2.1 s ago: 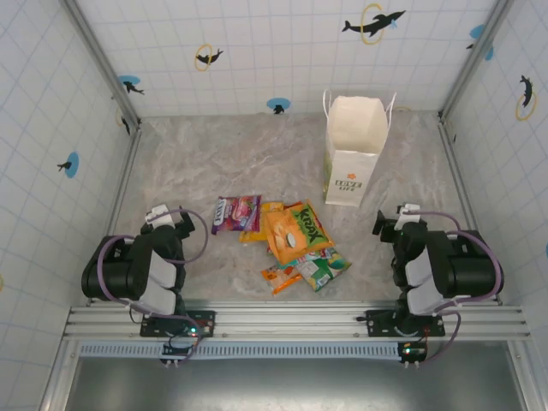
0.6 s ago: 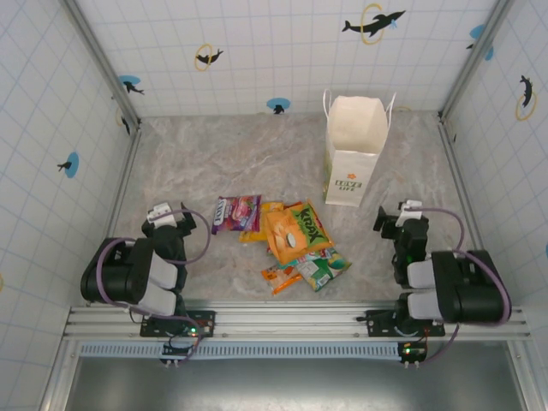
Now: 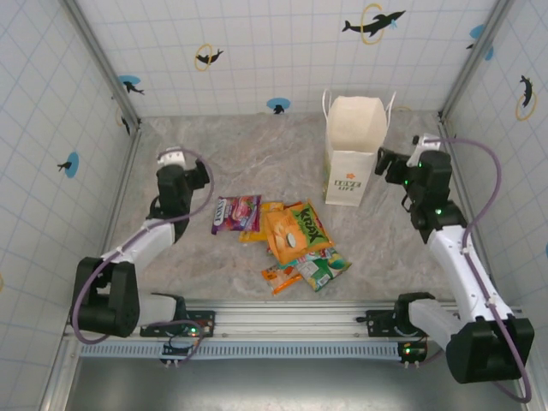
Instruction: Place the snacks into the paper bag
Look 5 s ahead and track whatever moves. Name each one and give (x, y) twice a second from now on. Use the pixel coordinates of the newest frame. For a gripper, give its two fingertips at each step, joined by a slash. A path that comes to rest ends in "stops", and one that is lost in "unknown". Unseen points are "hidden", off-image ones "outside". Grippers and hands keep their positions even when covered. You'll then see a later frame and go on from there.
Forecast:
paper bag: (354, 151) (354, 151) (354, 151) (351, 151) (358, 158) (369, 172) (368, 177) (352, 176) (344, 171) (348, 159) (352, 150)
robot's left gripper: (174, 165)/(200, 159) (207, 159)/(230, 158) (212, 171)/(234, 170) (213, 173)/(235, 172) (214, 170)/(235, 169) (219, 176)/(239, 174) (236, 182)/(251, 180) (247, 200)/(256, 200) (250, 204)/(258, 203) (256, 183)/(264, 184) (259, 173)/(268, 173)
robot's right gripper: (380, 150)/(412, 157) (335, 121)/(369, 123) (314, 129)/(342, 129) (322, 137)/(333, 137) (336, 139)/(336, 139) (350, 162)/(350, 162) (349, 171)/(362, 168) (354, 167)/(381, 163) (352, 169)/(364, 167) (338, 172)/(353, 167) (382, 130)/(406, 132)

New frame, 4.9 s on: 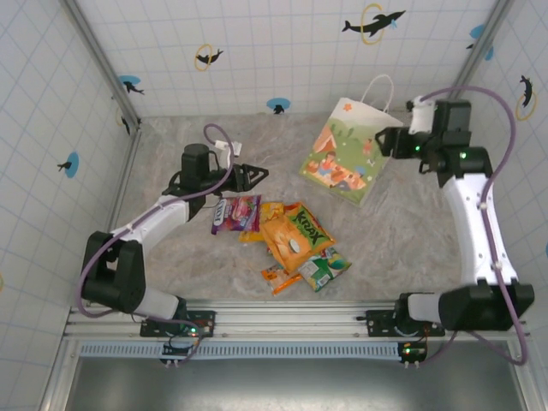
paper bag: (351, 150) (355, 151) (358, 152) (353, 148) (353, 148) (353, 148) (352, 148) (352, 150) (358, 150) (377, 154) (378, 164)
robot's left gripper: (259, 172)/(267, 173) (268, 167)/(278, 167) (288, 162)/(297, 161) (287, 161)/(297, 160) (272, 155)/(281, 152) (269, 156)/(279, 153) (269, 155)/(279, 153) (270, 156)/(280, 153) (268, 156)/(278, 154) (257, 160)/(268, 159) (250, 171)/(262, 170)
robot's right gripper: (375, 137)/(401, 137) (380, 136)/(399, 145) (366, 169)/(378, 181) (325, 171)/(337, 179) (385, 136)/(397, 146) (406, 133)/(414, 144) (398, 127)/(403, 136) (387, 132)/(389, 136) (392, 125)/(392, 125) (383, 126)/(383, 126) (358, 156)/(358, 156)

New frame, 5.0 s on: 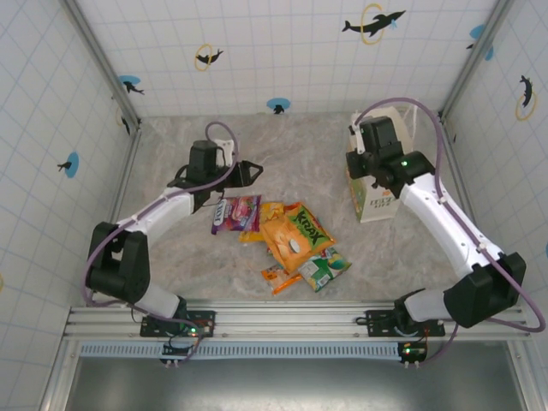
orange Krax snack bag: (296, 237) (296, 237) (296, 237) (297, 238) (298, 233) (296, 222) (288, 213) (279, 205) (285, 205) (295, 200) (299, 199)
robot's left gripper: (250, 171)/(262, 169) (253, 200)/(264, 196) (254, 230)/(265, 224) (264, 234)/(273, 230) (270, 237)/(277, 234) (279, 220)/(279, 220) (270, 201)/(270, 201) (260, 204)/(260, 204) (260, 210)/(260, 210) (268, 204)/(268, 204) (269, 200)/(269, 200)
robot's right gripper: (358, 156)/(358, 156) (351, 163)/(363, 160) (353, 162)/(371, 159) (357, 167)/(377, 164) (360, 168)/(381, 166) (357, 187)/(375, 181) (333, 194)/(348, 180) (296, 206)/(305, 175) (306, 211)/(317, 178) (306, 220)/(313, 193) (307, 210)/(308, 202)

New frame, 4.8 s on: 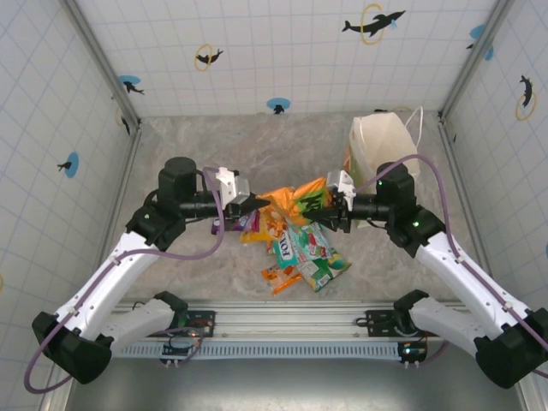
orange Krax snack bag: (295, 202) (304, 193) (347, 136) (367, 127) (388, 117) (394, 128) (383, 156) (380, 162) stops
robot's left gripper: (269, 202)/(269, 202) (263, 177)/(271, 195) (241, 165)/(261, 174) (240, 171)/(260, 175) (239, 173)/(259, 176) (239, 173)/(259, 176) (238, 175)/(258, 176) (227, 183)/(246, 179) (207, 210)/(220, 200) (213, 211)/(224, 201) (214, 210)/(225, 201)
robot's right gripper: (304, 214)/(308, 196) (315, 199)/(317, 195) (355, 147)/(361, 142) (407, 115)/(415, 114) (412, 116)/(417, 116) (397, 125)/(401, 126) (388, 129)/(404, 130) (346, 142)/(364, 138) (290, 187)/(308, 182) (271, 214)/(292, 216) (263, 214)/(280, 219)

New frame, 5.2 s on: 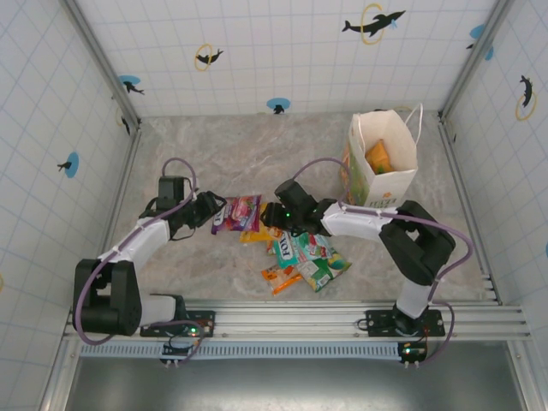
yellow snack packet: (264, 222) (263, 222) (274, 203) (307, 161) (352, 104) (395, 92) hidden hidden hidden hidden hidden
robot's left gripper: (214, 211)/(225, 202) (214, 211)/(225, 202) (210, 193)/(222, 185) (220, 180)/(232, 173) (245, 169)/(259, 165) (251, 167)/(264, 163) (251, 168)/(265, 163) (251, 168)/(264, 163) (248, 170)/(264, 166) (222, 172)/(239, 165) (194, 199)/(210, 187)
robot's right gripper: (262, 217)/(279, 221) (267, 220)/(272, 222) (276, 205)/(277, 205) (289, 165)/(289, 165) (333, 106)/(333, 106) (418, 90)/(418, 90) (397, 115)/(397, 115) (387, 117)/(401, 119) (367, 117)/(384, 118) (299, 132)/(319, 127) (263, 173)/(281, 172)

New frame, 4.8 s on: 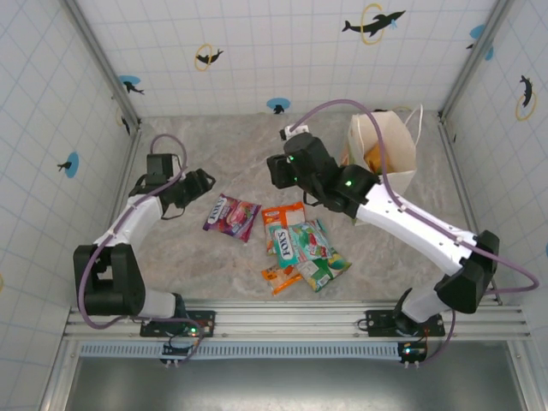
purple Fox's candy packet: (232, 218) (232, 218) (232, 218) (232, 217) (230, 216) (229, 215) (247, 202) (263, 166) (297, 104) (366, 58) (396, 86)
robot's left gripper: (198, 192)/(214, 180) (197, 206)/(211, 194) (204, 223)/(215, 213) (205, 221)/(213, 214) (205, 223)/(213, 217) (205, 223)/(213, 216) (197, 203)/(208, 194) (215, 196)/(228, 190) (258, 181)/(271, 178) (283, 168)/(294, 167) (311, 152)/(320, 157)
robot's right gripper: (270, 161)/(289, 157) (252, 202)/(268, 205) (240, 223)/(256, 228) (240, 212)/(255, 218) (238, 213)/(248, 218) (238, 212)/(241, 213) (251, 199)/(252, 199) (271, 168)/(271, 168) (305, 110)/(305, 110) (374, 68)/(374, 68) (403, 97)/(403, 97)

